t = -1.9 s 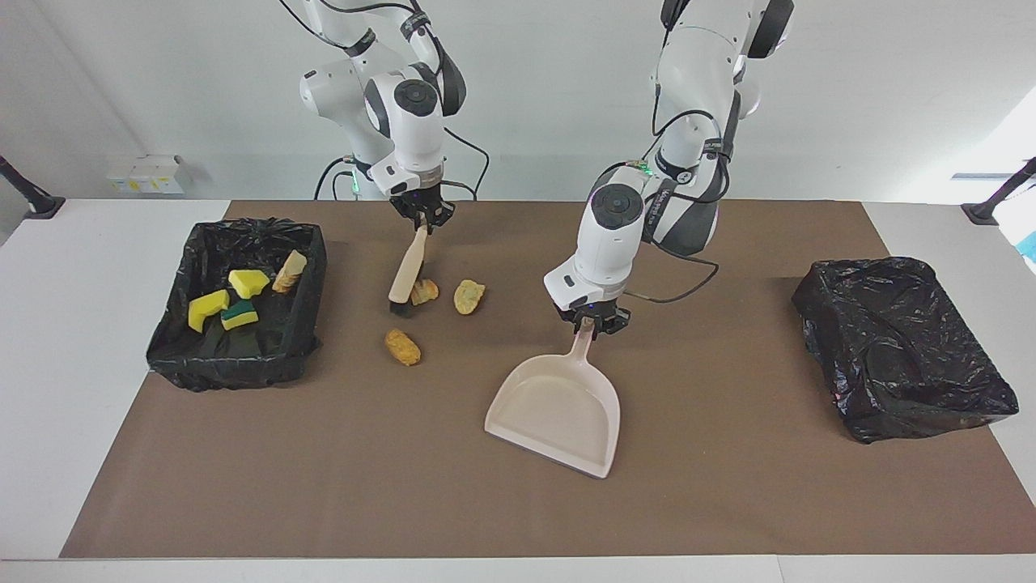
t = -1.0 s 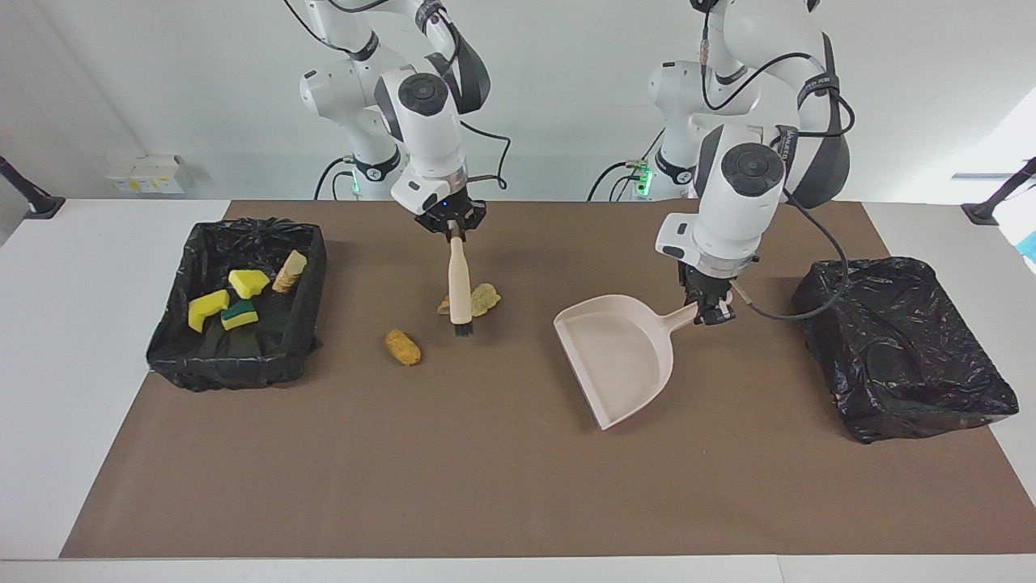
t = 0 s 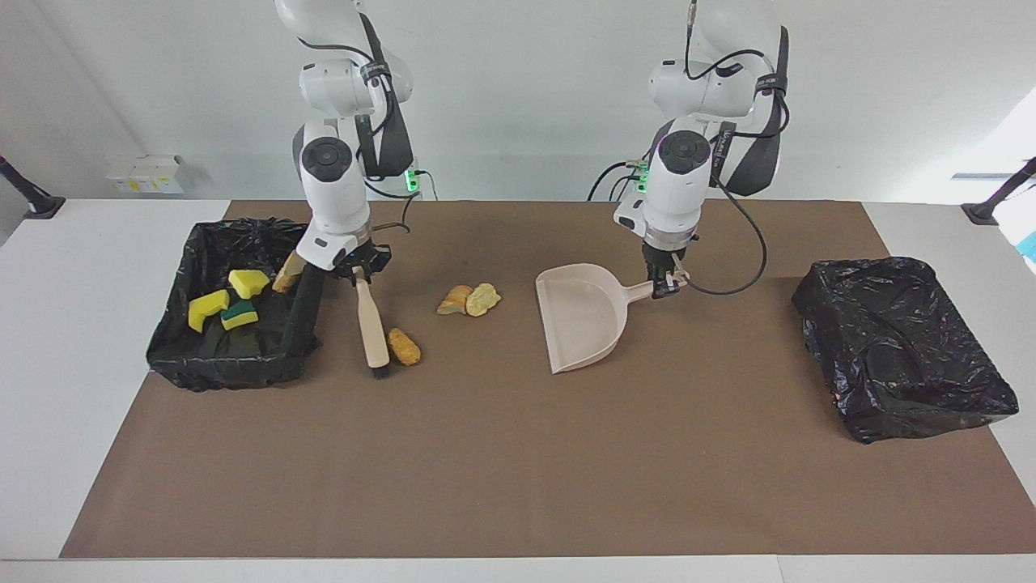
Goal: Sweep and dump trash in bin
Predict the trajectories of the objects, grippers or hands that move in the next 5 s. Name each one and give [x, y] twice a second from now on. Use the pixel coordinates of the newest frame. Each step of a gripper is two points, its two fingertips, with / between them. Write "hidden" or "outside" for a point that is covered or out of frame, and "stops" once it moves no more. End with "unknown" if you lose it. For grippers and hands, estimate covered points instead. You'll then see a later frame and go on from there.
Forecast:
beige hand brush: [371, 324] [419, 313] [421, 303] [434, 294] [456, 288] [481, 288] [518, 287] [507, 279] [535, 254] [559, 233] [560, 234]
pale pink dustpan: [586, 316] [583, 317] [573, 314] [566, 311] [560, 309] [570, 316] [587, 328] [614, 337] [702, 338] [793, 335] [906, 307]
orange-brown nugget: [403, 347] [450, 332] [484, 319] [487, 321] [490, 322] [517, 336] [560, 358] [612, 376] [711, 378] [812, 375] [932, 346]
small golden bread piece: [455, 300] [456, 300] [463, 298] [467, 299] [473, 300] [500, 304] [543, 310] [584, 319] [665, 322] [750, 321] [858, 302]
pale yellow food piece: [482, 300] [482, 300] [492, 293] [495, 293] [499, 293] [527, 299] [575, 306] [618, 312] [699, 310] [784, 304] [885, 278]
robot's left gripper: [653, 285]/[658, 297] [649, 286]/[654, 298] [641, 284]/[645, 296] [630, 282]/[634, 294] [628, 281]/[631, 293] [628, 283]/[632, 295] [653, 296]/[660, 309] [669, 301]/[677, 314] [735, 298]/[747, 310] [844, 271]/[860, 282] [953, 236]/[972, 245]
robot's right gripper: [361, 283]/[373, 280] [421, 273]/[431, 268] [405, 263]/[417, 260] [407, 247]/[418, 247] [454, 249]/[465, 249] [517, 252]/[528, 252] [541, 247]/[552, 247] [501, 240]/[513, 240] [521, 223]/[533, 223] [553, 200]/[563, 201] [553, 205]/[563, 205]

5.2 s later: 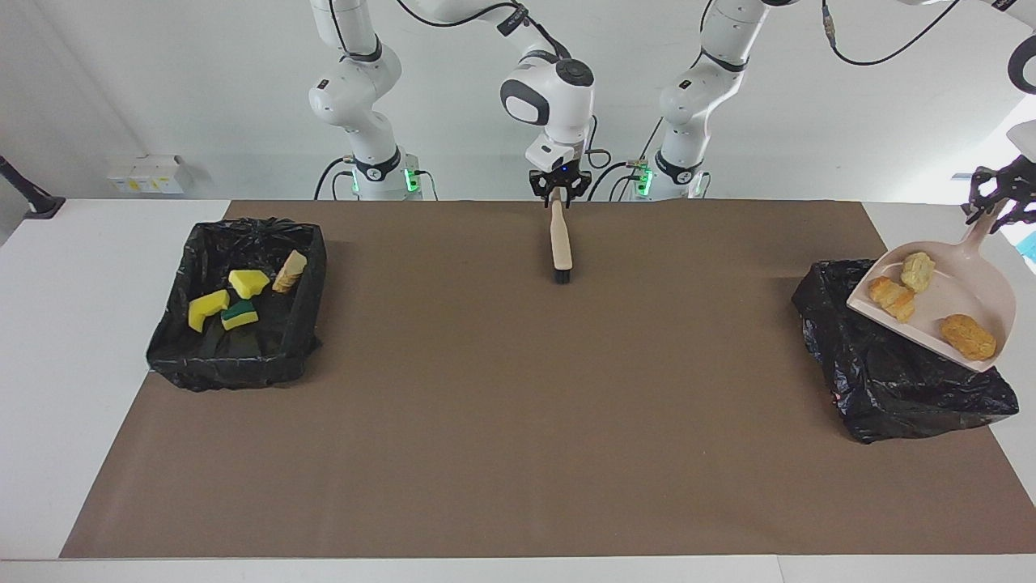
pale pink dustpan: [940, 298] [947, 285] [951, 268] [971, 257] [916, 267] [711, 304] [613, 327] [587, 340] [571, 351] stops
orange-brown nugget: [968, 337] [970, 324] [896, 341] [877, 347] stops
small golden bread piece: [890, 296] [897, 287] [869, 285] [860, 286] stops
pale yellow food piece: [916, 270] [923, 259] [852, 297] [842, 303] stops
robot's left gripper: [973, 222]/[993, 230] [999, 197]/[1018, 205] [1023, 188]/outside outside [940, 186]/[963, 194] [715, 214]/[735, 218] [585, 256]/[602, 258] [559, 280]/[574, 280] [557, 289]/[572, 289] stops
robot's right gripper: [550, 206]/[566, 206] [523, 216]/[562, 217] [468, 230]/[513, 225] [389, 244]/[439, 231] [300, 256]/[354, 248] [237, 260]/[291, 261] [216, 236]/[272, 238] [230, 238]/[286, 238] [264, 234]/[320, 235] stops

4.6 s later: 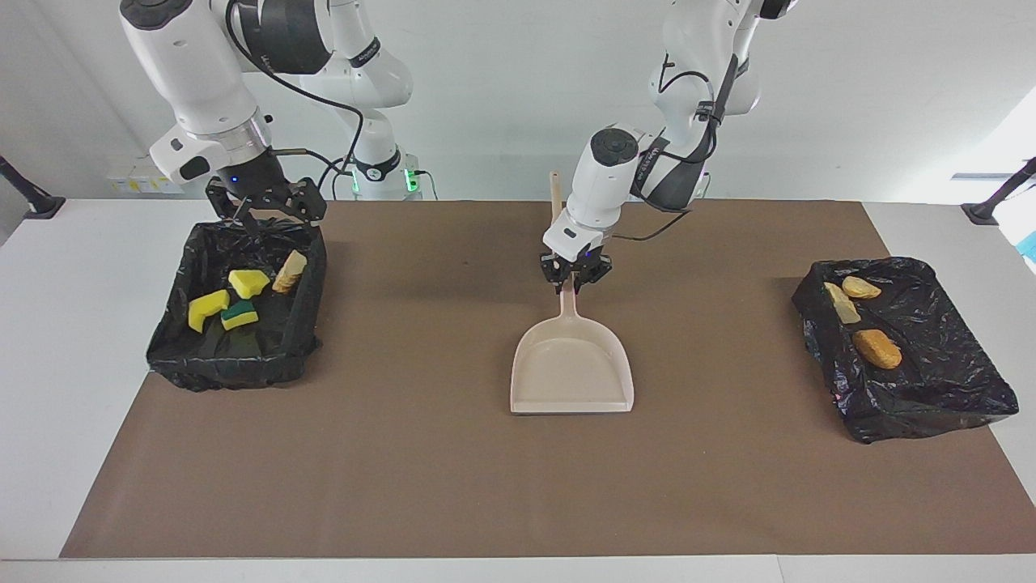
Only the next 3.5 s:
robot's left gripper: [559, 292]/[573, 293] [554, 291]/[579, 292] [589, 281]/[633, 279] [675, 262]/[725, 264] [720, 237]/[773, 239] [780, 212]/[835, 213] [777, 202]/[833, 204] [790, 184]/[847, 186]

